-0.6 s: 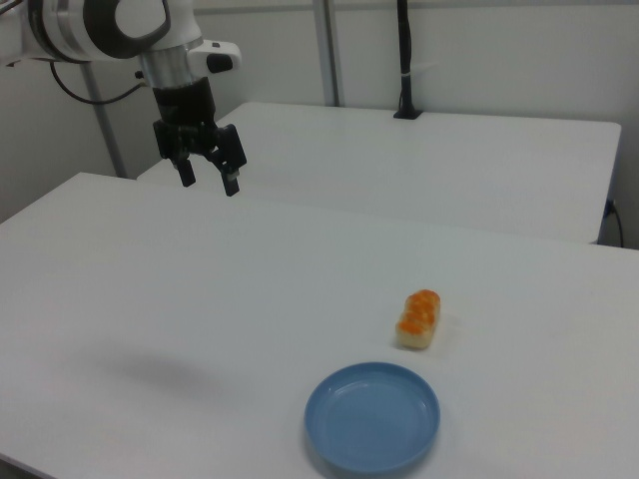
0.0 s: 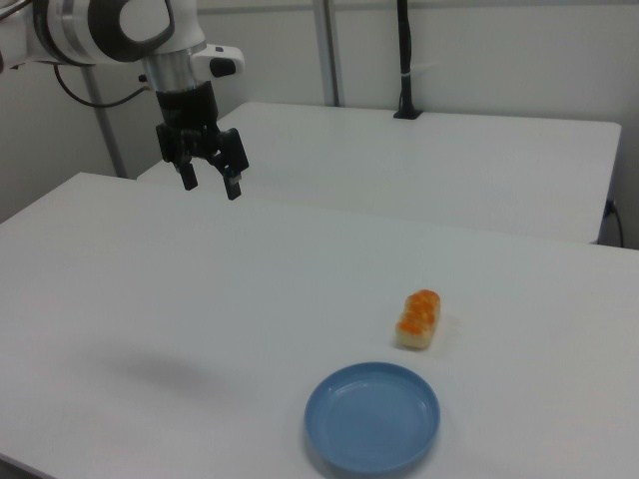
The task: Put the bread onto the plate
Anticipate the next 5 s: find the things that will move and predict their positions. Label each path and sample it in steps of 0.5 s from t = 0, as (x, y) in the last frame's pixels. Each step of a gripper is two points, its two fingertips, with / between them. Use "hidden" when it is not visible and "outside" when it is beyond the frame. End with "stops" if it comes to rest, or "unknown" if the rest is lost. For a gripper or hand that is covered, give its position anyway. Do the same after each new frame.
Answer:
golden bread loaf: (418, 319) (418, 319) (418, 319) (418, 319) (418, 319) (419, 319) (419, 320) (421, 326) (422, 334) (382, 373) (368, 399)
gripper: (234, 197)/(194, 189) (263, 210)/(218, 204) (375, 255)/(328, 247) (447, 319)/(400, 309) (447, 329)/(401, 320) (445, 328)/(399, 319) (441, 319)/(412, 312) (440, 307)/(419, 304) (438, 329)/(415, 330) (398, 367)/(375, 366) (384, 392)/(362, 389)

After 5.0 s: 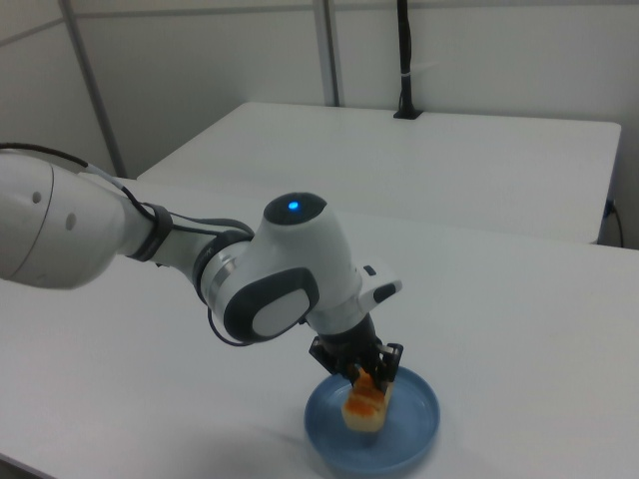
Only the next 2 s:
gripper: (385, 391)/(362, 388) (386, 398)/(356, 392) (406, 397)/(353, 385) (373, 295)/(321, 284) (289, 220)/(245, 211)

